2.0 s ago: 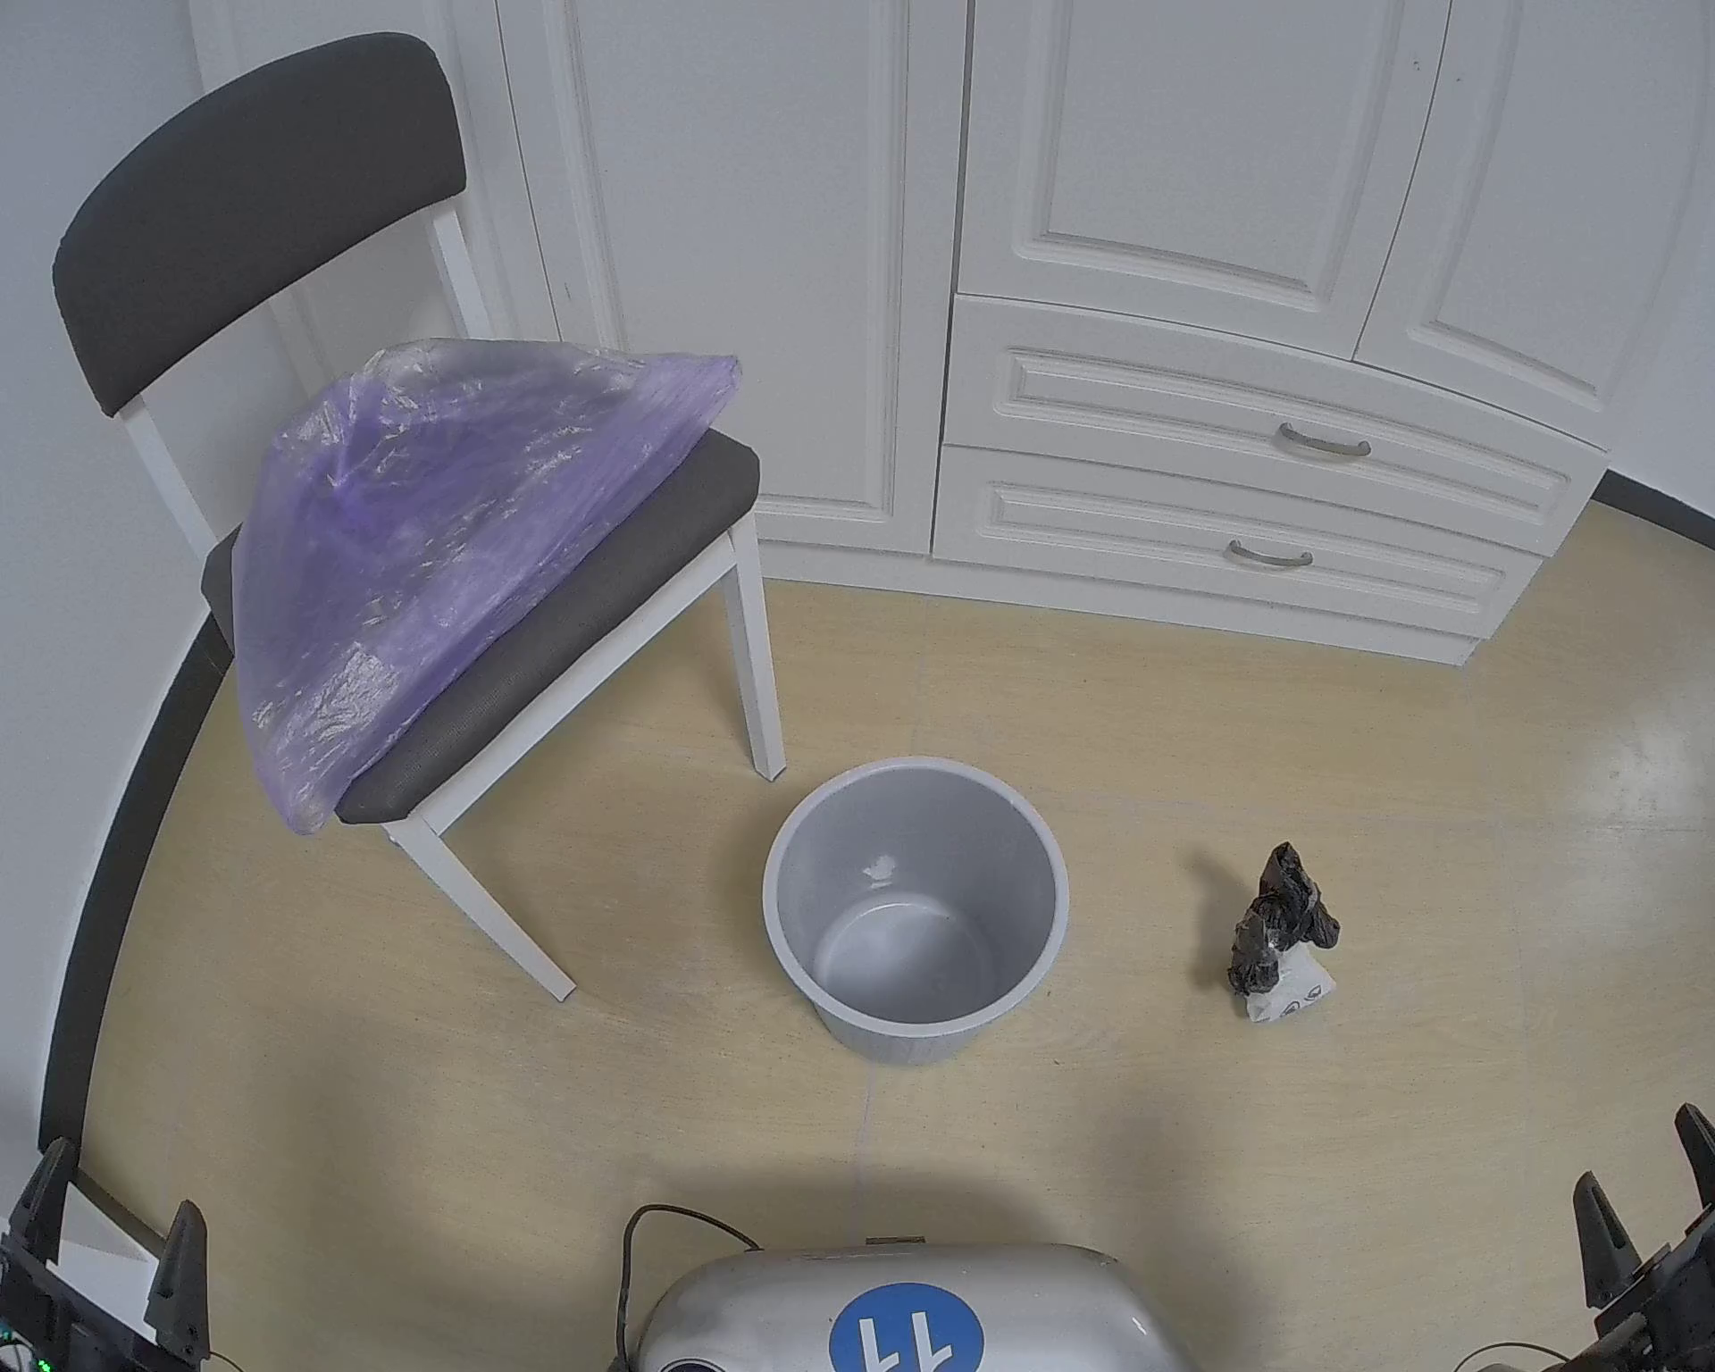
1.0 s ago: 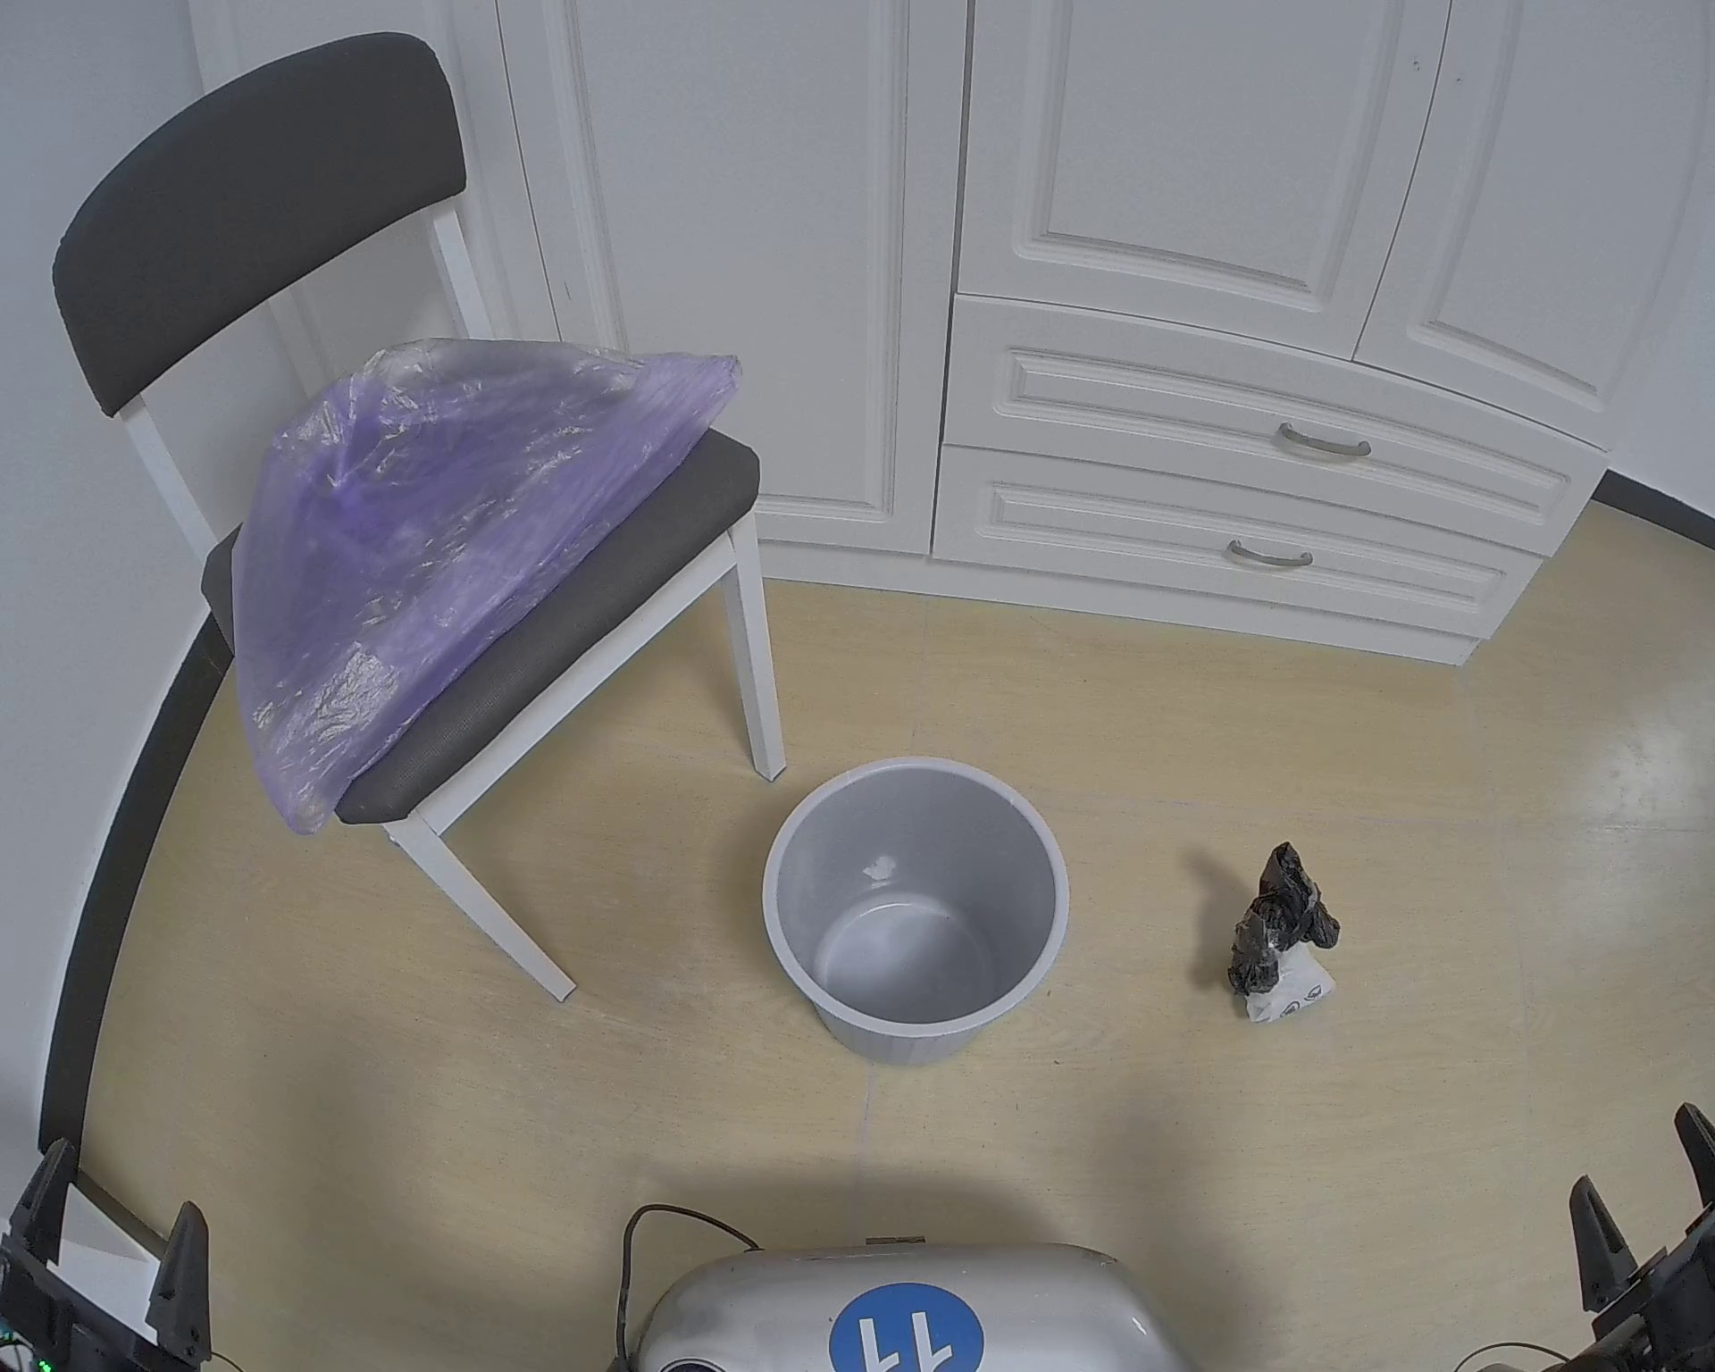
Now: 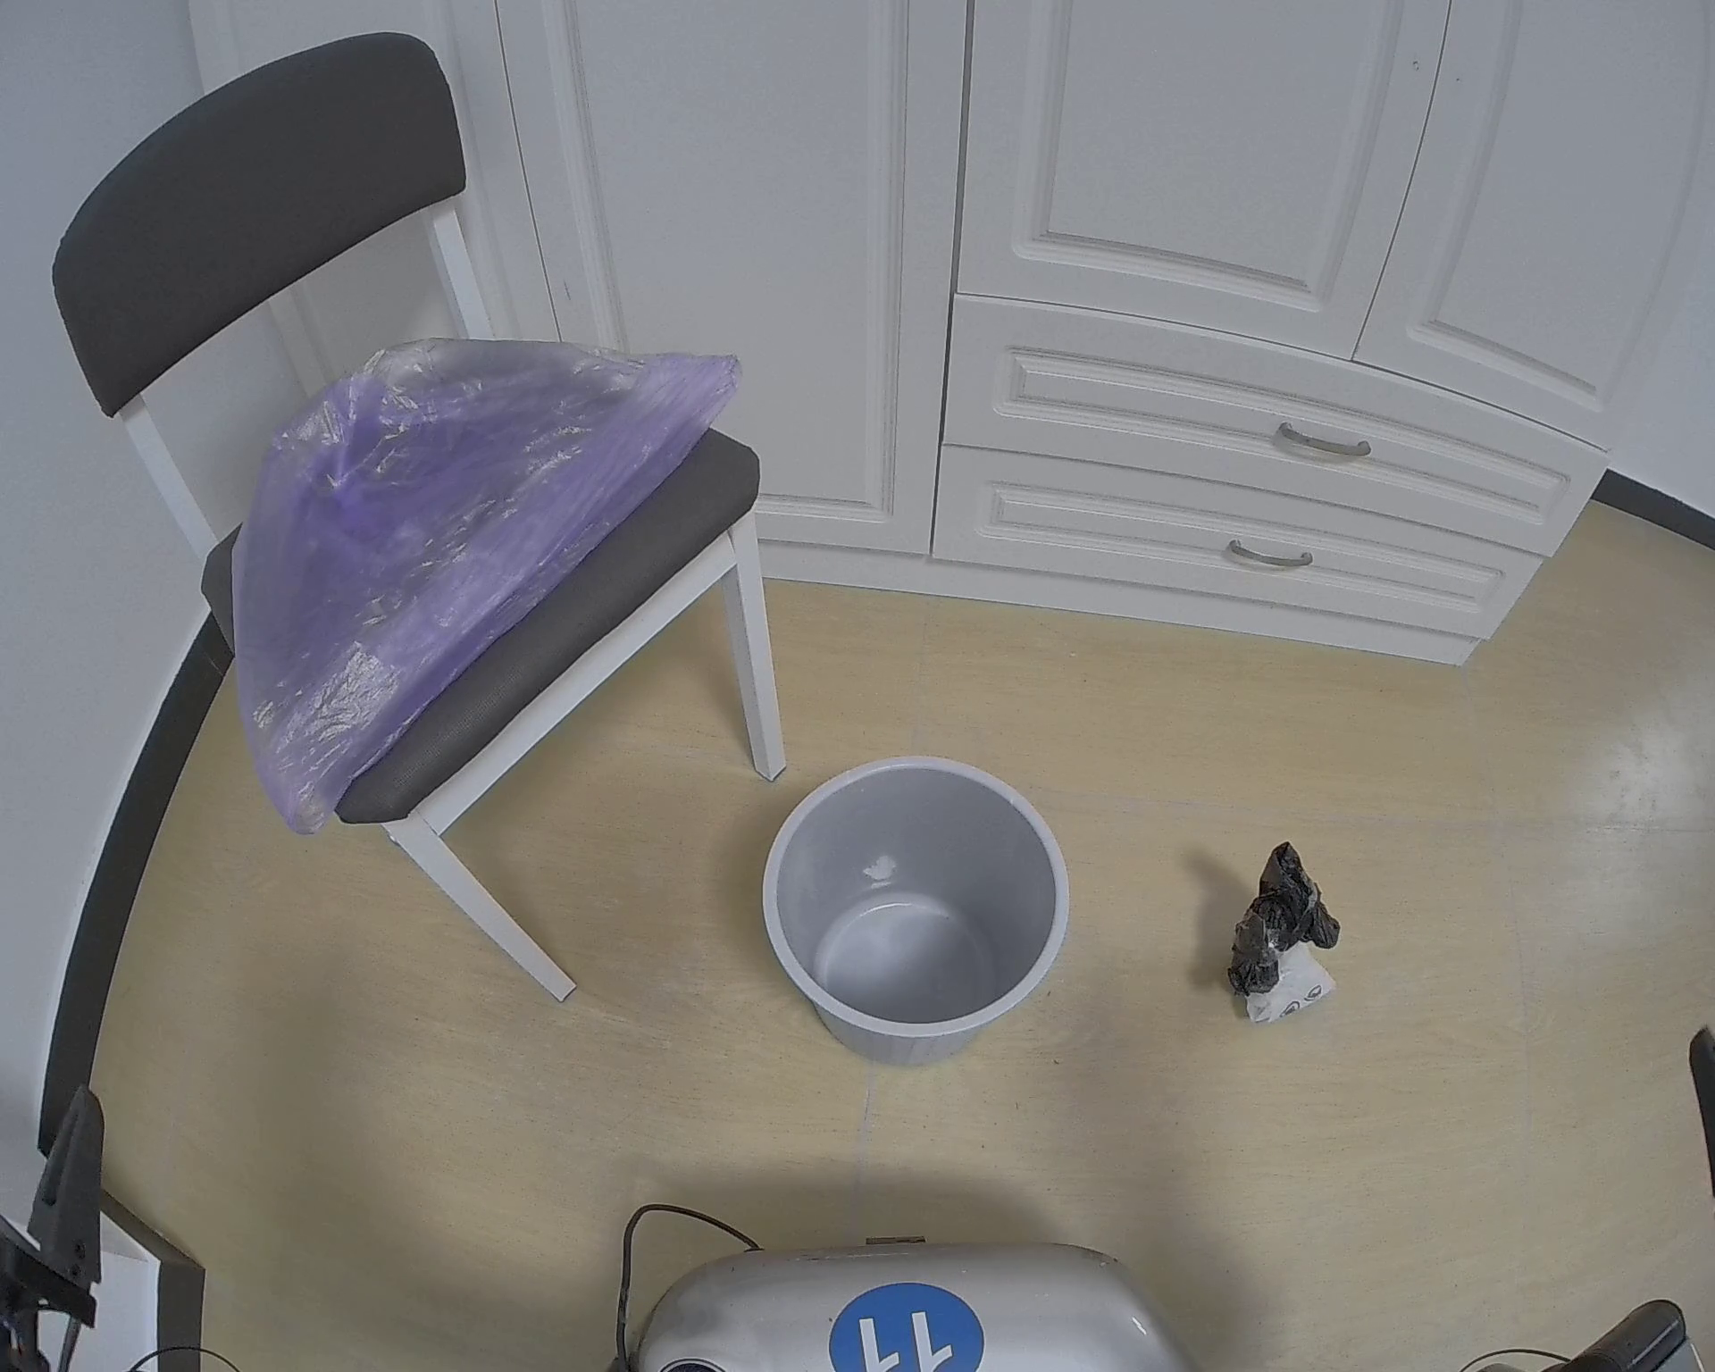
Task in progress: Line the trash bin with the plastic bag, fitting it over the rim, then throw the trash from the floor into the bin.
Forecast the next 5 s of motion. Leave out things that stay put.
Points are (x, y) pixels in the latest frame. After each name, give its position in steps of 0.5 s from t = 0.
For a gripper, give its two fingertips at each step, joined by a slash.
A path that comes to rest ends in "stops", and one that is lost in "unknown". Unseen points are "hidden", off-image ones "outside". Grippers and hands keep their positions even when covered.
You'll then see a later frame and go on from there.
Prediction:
purple plastic bag: (445, 536) (445, 536) (445, 536) (445, 536) (445, 536) (448, 520) (452, 506) (454, 497) (456, 491) stops
robot's left gripper: outside/(86, 1092) (43, 840)/(177, 897) (199, 746)/(333, 826) (224, 698)/(348, 782) (186, 730)/(304, 822) (181, 657)/(296, 742) (212, 593)/(328, 665) (190, 612)/(301, 689) (186, 592)/(294, 666) (244, 608)/(250, 612) (288, 592)/(296, 594)
robot's right gripper: (1700, 1034)/outside (1626, 807)/(1696, 769) (1554, 770)/(1628, 741) (1546, 774)/(1621, 743) (1537, 784)/(1613, 751) (1539, 780)/(1617, 749) (1551, 766)/(1628, 739) (1553, 764)/(1630, 738) (1559, 761)/(1634, 736) (1571, 750)/(1641, 722) (1583, 747)/(1651, 715)

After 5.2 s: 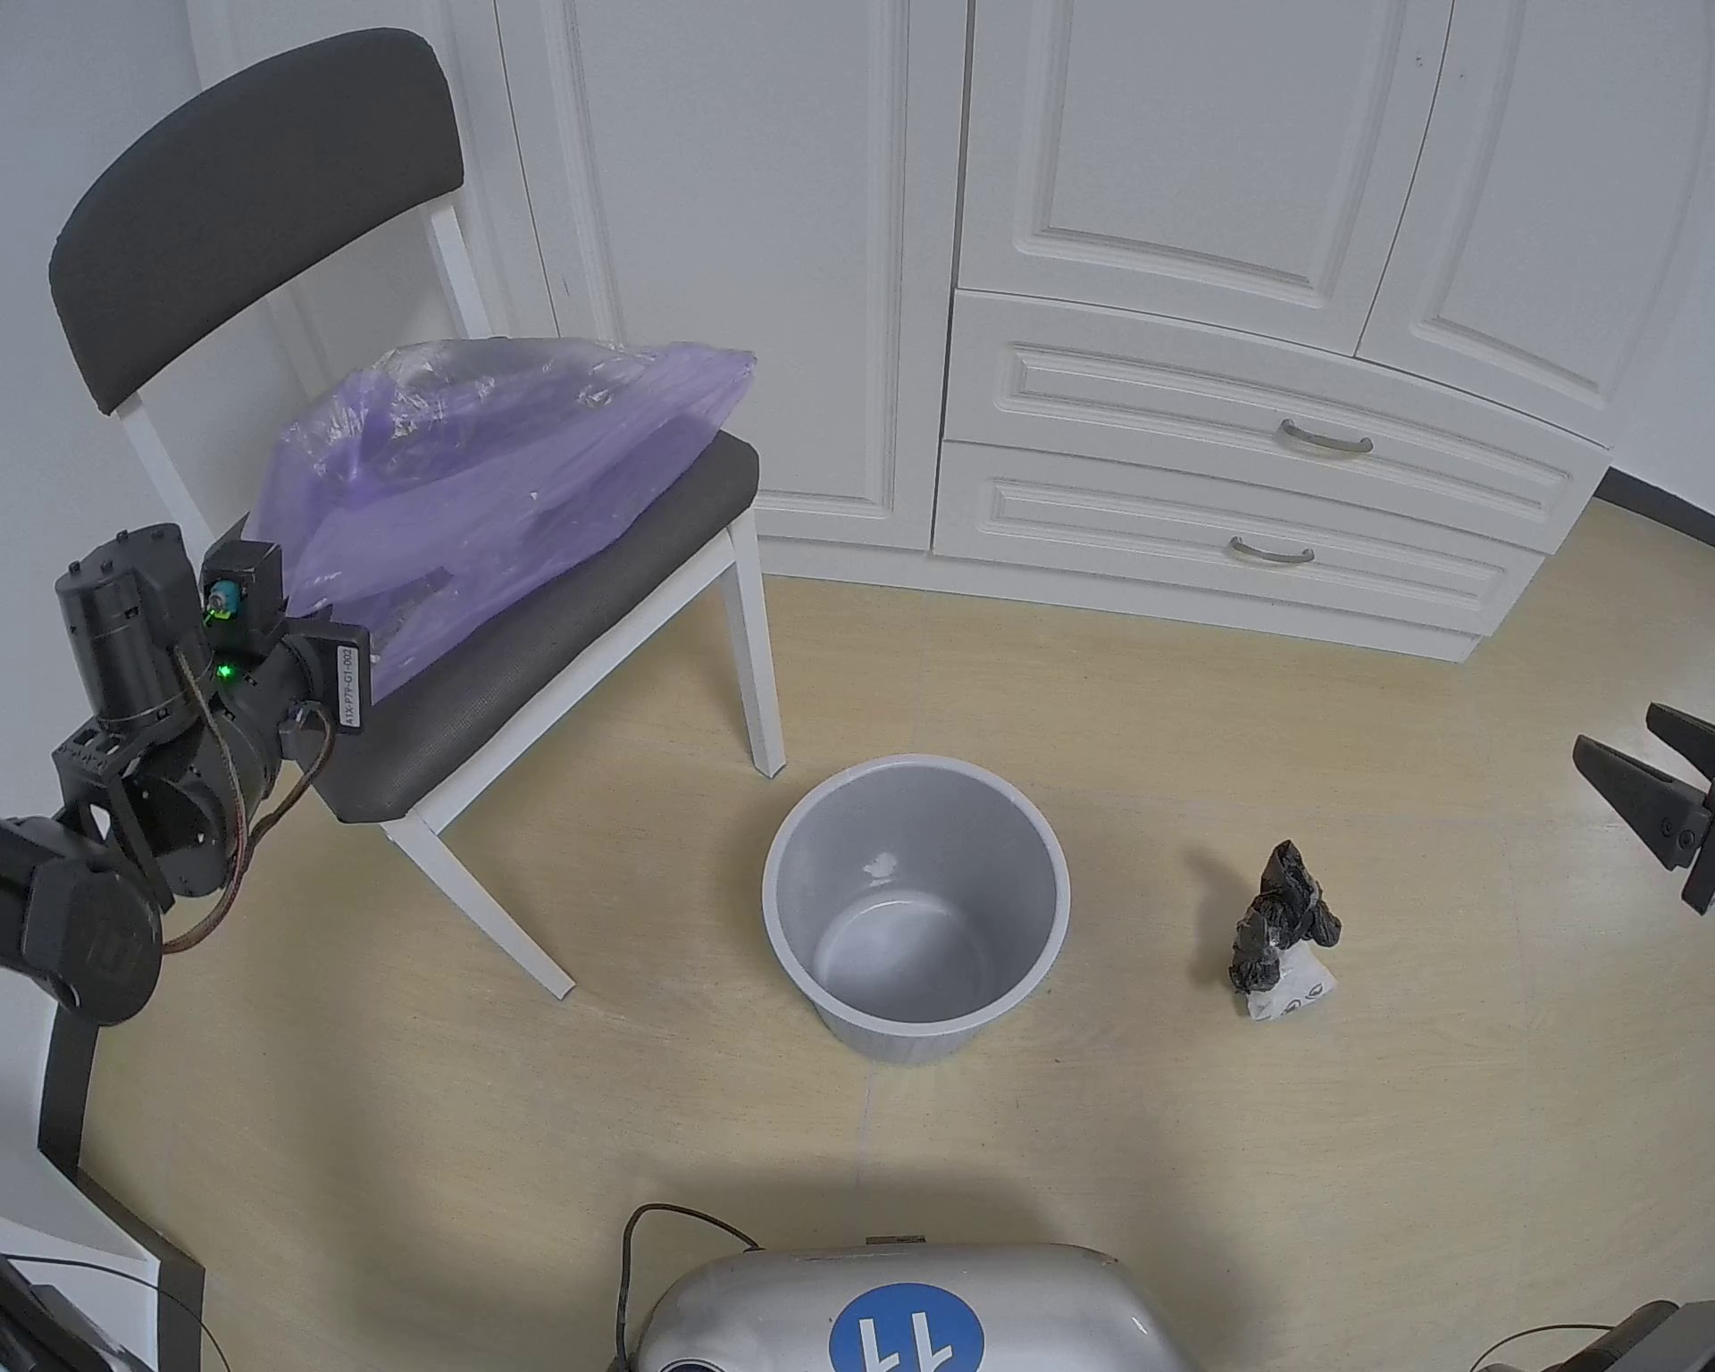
purple plastic bag: (472, 496) (498, 531) (519, 548) (553, 568) (605, 606) (667, 686) (728, 780) (793, 895) (769, 966) (757, 968) (747, 966)
robot's left gripper: (314, 598)/(322, 598) (379, 645)/(388, 645) (455, 658)/(464, 658) (528, 643)/(538, 644) (653, 701)/(665, 704) (687, 725)/(698, 730) (671, 746)/(682, 753) (630, 766)/(639, 775) (625, 790)/(633, 799) (629, 806)/(638, 815) (615, 852)/(622, 866)
robot's right gripper: (1584, 747)/(1652, 716) (1555, 778)/(1623, 732) (1520, 783)/(1601, 735) (1445, 792)/(1532, 732) (1401, 827)/(1491, 771) (1284, 899)/(1386, 833) (1187, 942)/(1297, 875) (1134, 995)/(1250, 935) (1160, 992)/(1275, 930) (1147, 994)/(1262, 937) (1071, 972)/(1187, 932)

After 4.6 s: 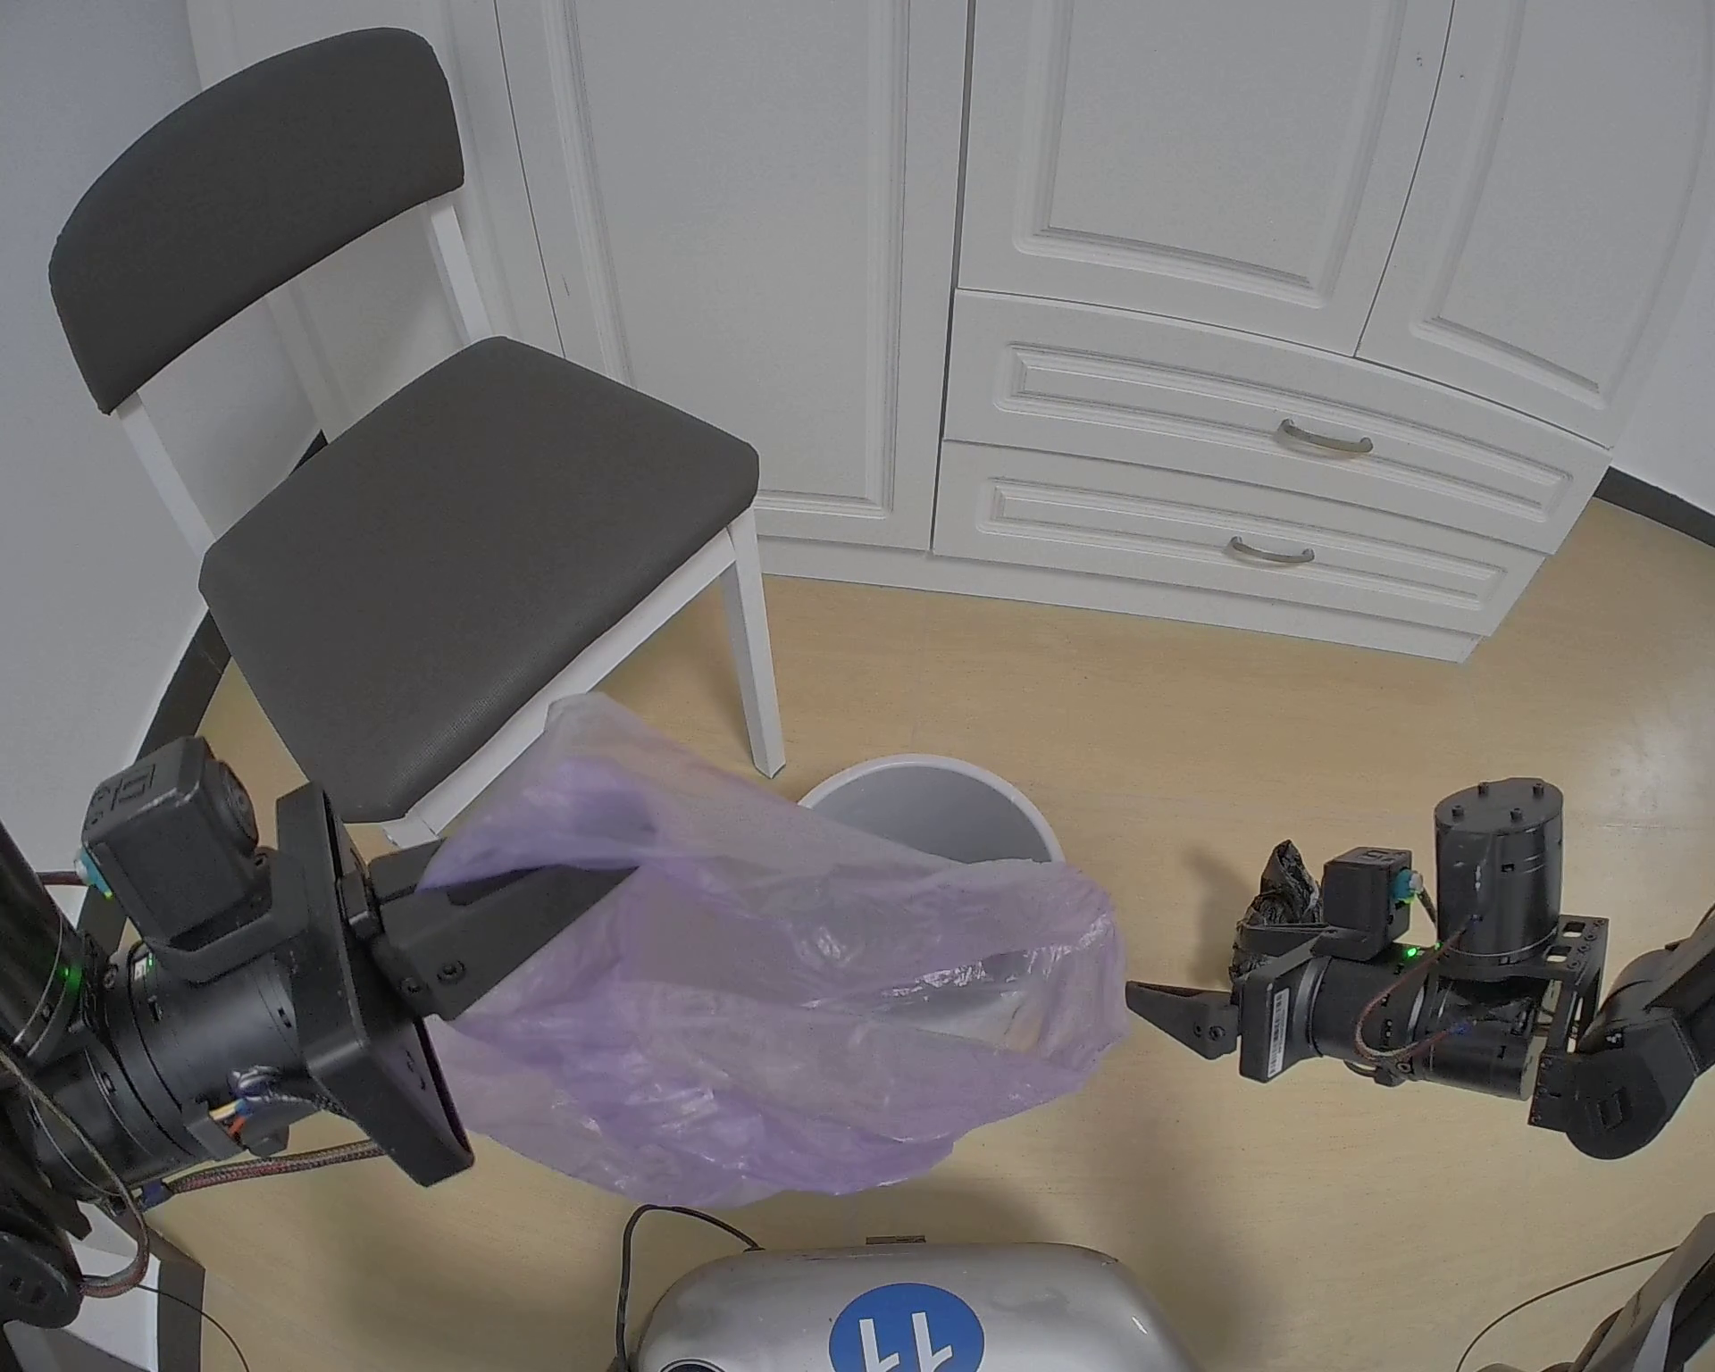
purple plastic bag: (756, 965) (744, 967) (693, 935) (638, 932) (573, 971) (545, 1004) (548, 1017) (556, 1033) (622, 1036) (702, 1035) (828, 1026)
robot's left gripper: (630, 812)/(638, 823) (608, 844)/(614, 857) (515, 709)/(518, 720) (471, 716)/(470, 730) (377, 756)/(370, 776) (294, 816)/(280, 843) (278, 832)/(264, 861) (301, 871)/(289, 901) (299, 876)/(287, 905) (388, 887)/(380, 914) (619, 821)/(624, 832)
robot's right gripper: (1135, 989)/(1250, 937) (1058, 1010)/(1174, 964) (1045, 1052)/(1159, 999) (1063, 980)/(1146, 940) (1070, 1005)/(1141, 961) (1033, 1000)/(1095, 932) (1061, 982)/(1128, 900) (1066, 991)/(1128, 903) (1083, 980)/(1121, 923) (1116, 919)/(1120, 914) (1187, 858)/(1190, 855)

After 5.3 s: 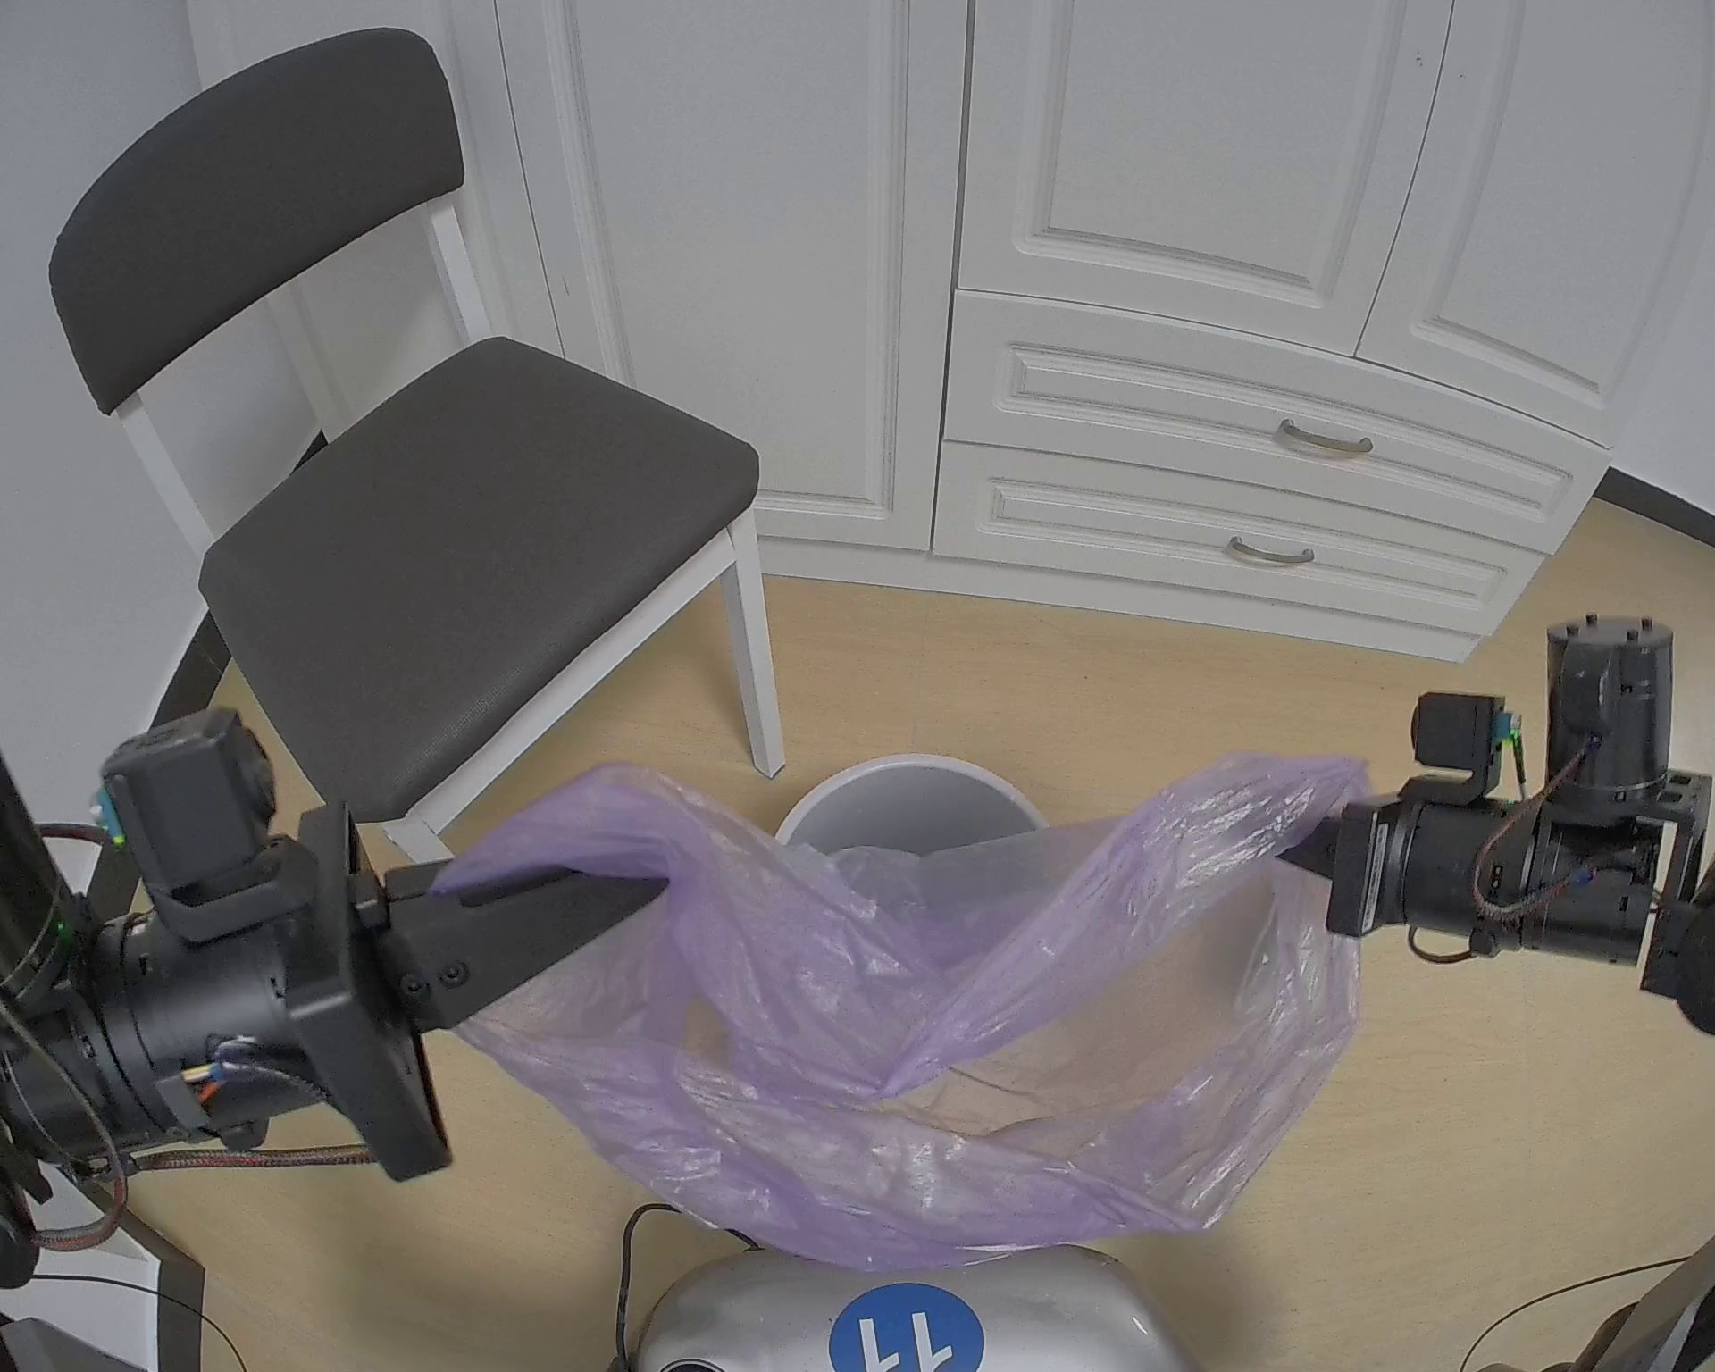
purple plastic bag: (922, 1018) (1013, 916) (989, 893) (972, 938) (991, 1018) (1024, 1061) (1010, 1009) (997, 957) (960, 957) (924, 957) (941, 952)
robot's left gripper: (652, 846)/(659, 854) (654, 847)/(662, 851) (559, 786)/(567, 789) (564, 784)/(573, 787) (680, 838)/(689, 842) (854, 874)/(863, 881) (925, 764)/(933, 768) (918, 760)/(926, 762) (901, 758)/(908, 760) (894, 757)/(901, 759) (928, 787)/(935, 789)
robot's right gripper: (1242, 823)/(1247, 822) (1318, 653)/(1325, 653) (1355, 735)/(1363, 733) (1357, 810)/(1364, 805) (1300, 923)/(1307, 916) (1197, 954)/(1204, 947) (1039, 868)/(1047, 864) (1033, 841)/(1041, 838) (978, 830)/(986, 828) (940, 855)/(947, 854) (969, 848)/(976, 848)

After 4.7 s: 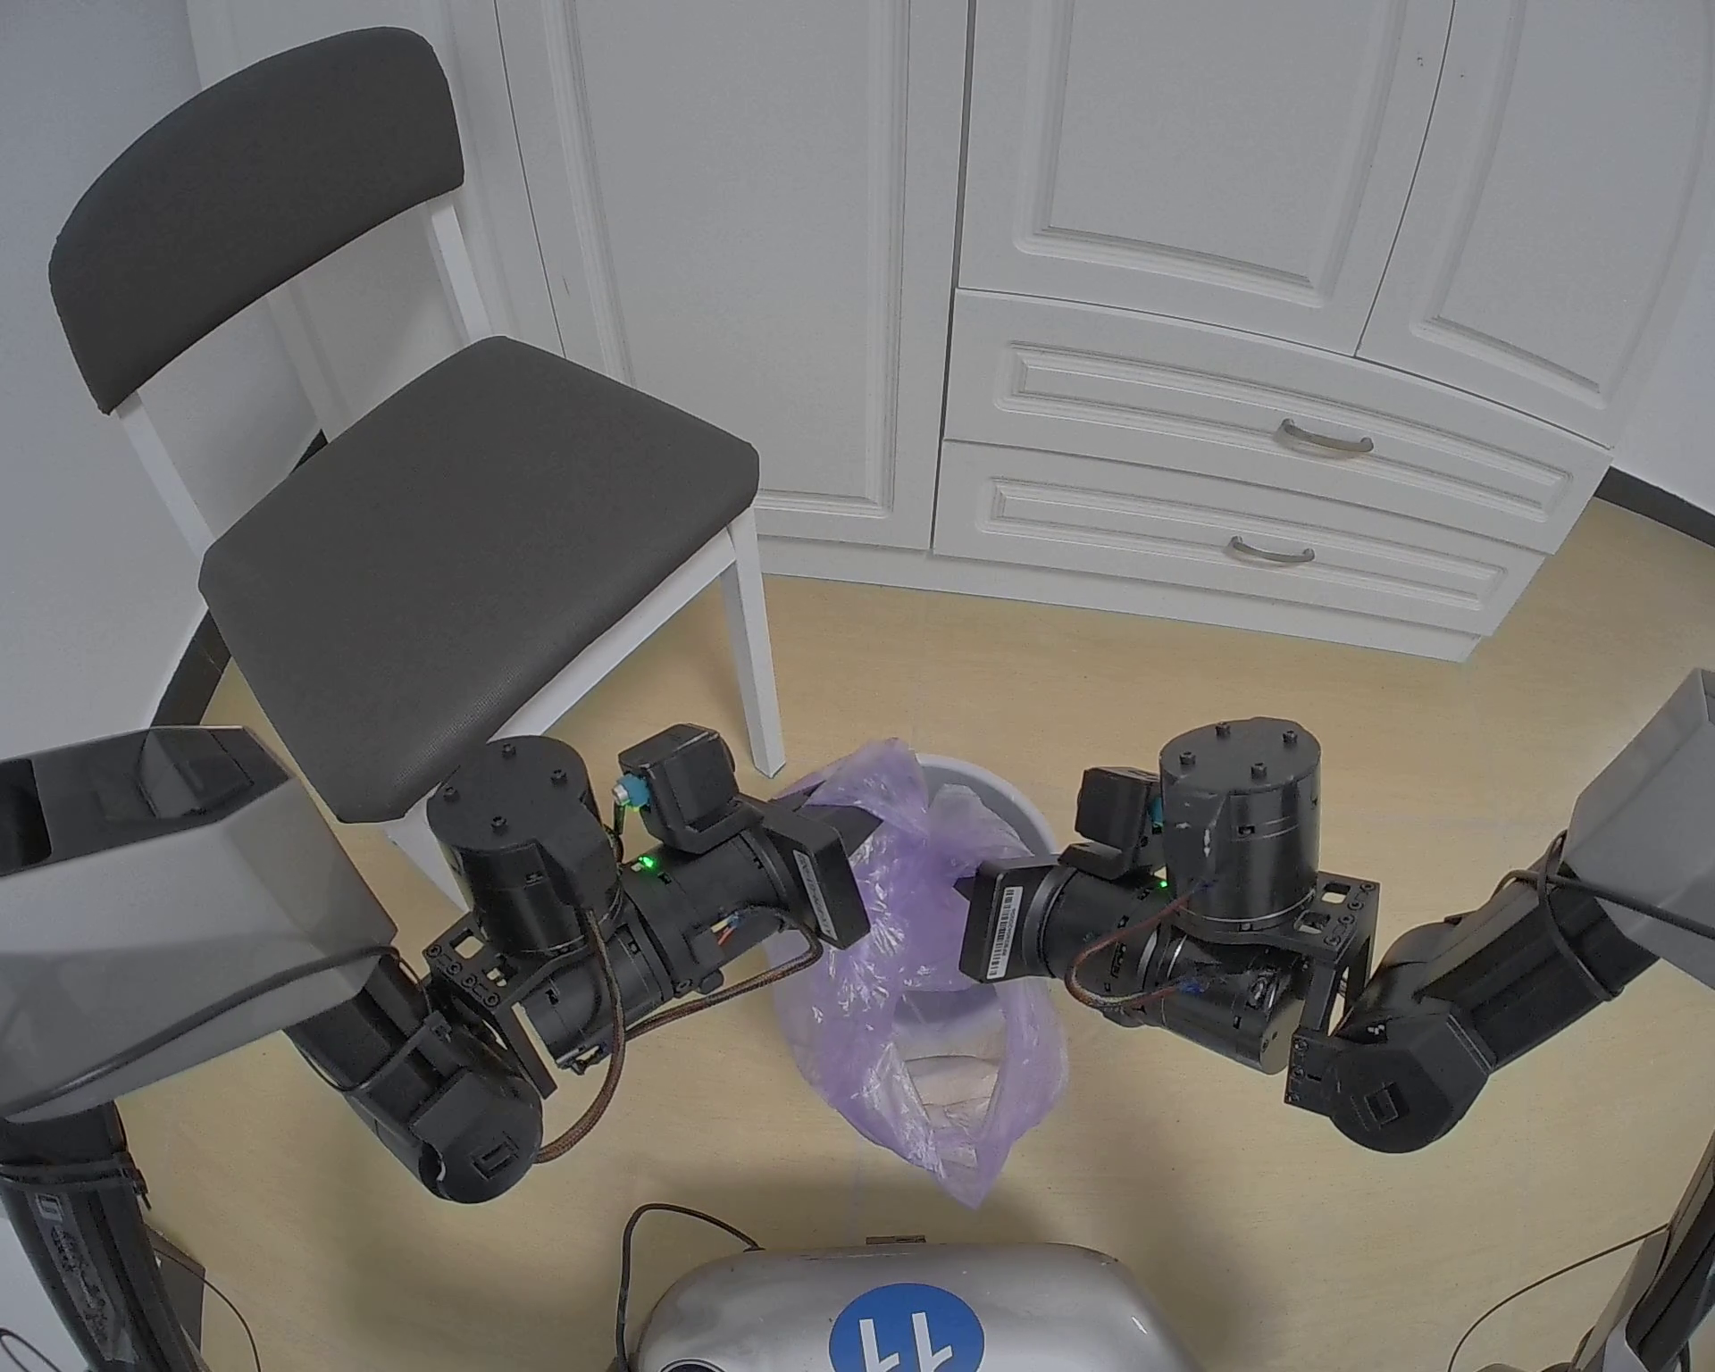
purple plastic bag: (916, 962) (957, 946) (949, 903) (946, 908) (943, 914) (941, 919) (933, 935) (926, 951) (919, 963) stops
robot's left gripper: (901, 766)/(908, 768) (932, 770)/(938, 771) (890, 734)/(895, 732) (851, 722)/(855, 720) (859, 759)/(864, 757) (863, 793)/(868, 792) (813, 830)/(819, 830) (752, 868)/(758, 869) (724, 882)/(730, 884) (678, 918)/(683, 920) (697, 905)/(703, 907)
robot's right gripper: (947, 862)/(955, 861) (988, 833)/(994, 834) (1005, 771)/(1010, 773) (1000, 733)/(1004, 736) (981, 769)/(985, 772) (985, 791)/(990, 793) (1052, 788)/(1057, 789) (1086, 860)/(1092, 859) (1118, 929)/(1124, 927) (1125, 964)/(1131, 961) (1119, 946)/(1125, 944)

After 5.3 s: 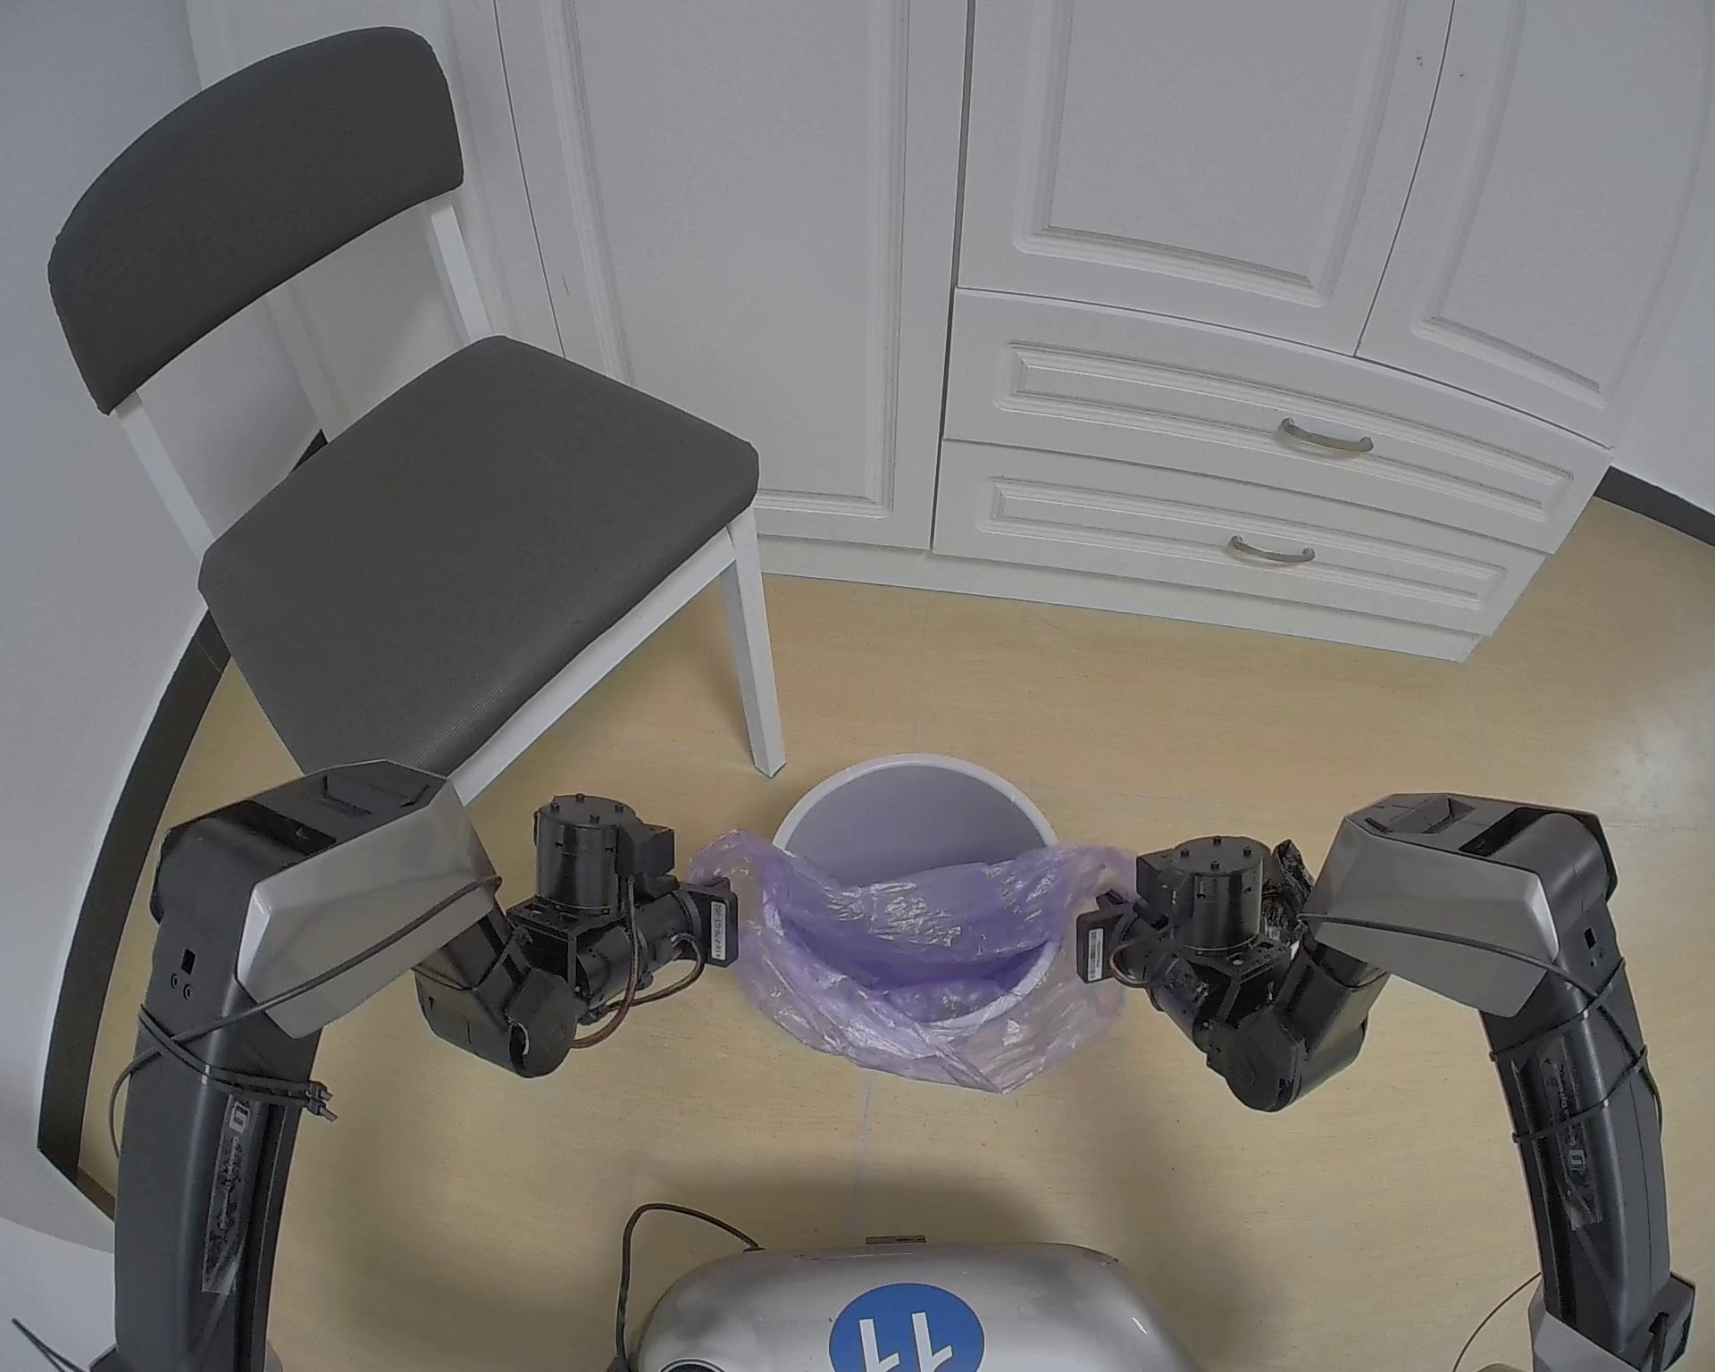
robot's left gripper: (717, 881)/(723, 882) (693, 893)/(699, 894) (633, 930)/(638, 932) (651, 961)/(657, 963) (704, 915)/(710, 916) (759, 888)/(765, 888) (730, 897)/(736, 897) (713, 898)/(719, 899) (715, 903)/(721, 904) (691, 912)/(754, 922) (658, 934)/(759, 985)
robot's right gripper: (1105, 893)/(1110, 891) (1130, 929)/(1136, 928) (1173, 964)/(1179, 962) (1181, 993)/(1186, 989) (1139, 967)/(1145, 965) (1164, 921)/(1170, 920) (1140, 918)/(1146, 917) (1090, 953)/(1186, 927) (1165, 870)/(1255, 847) (1145, 822)/(1253, 798) (1028, 885)/(1137, 788)

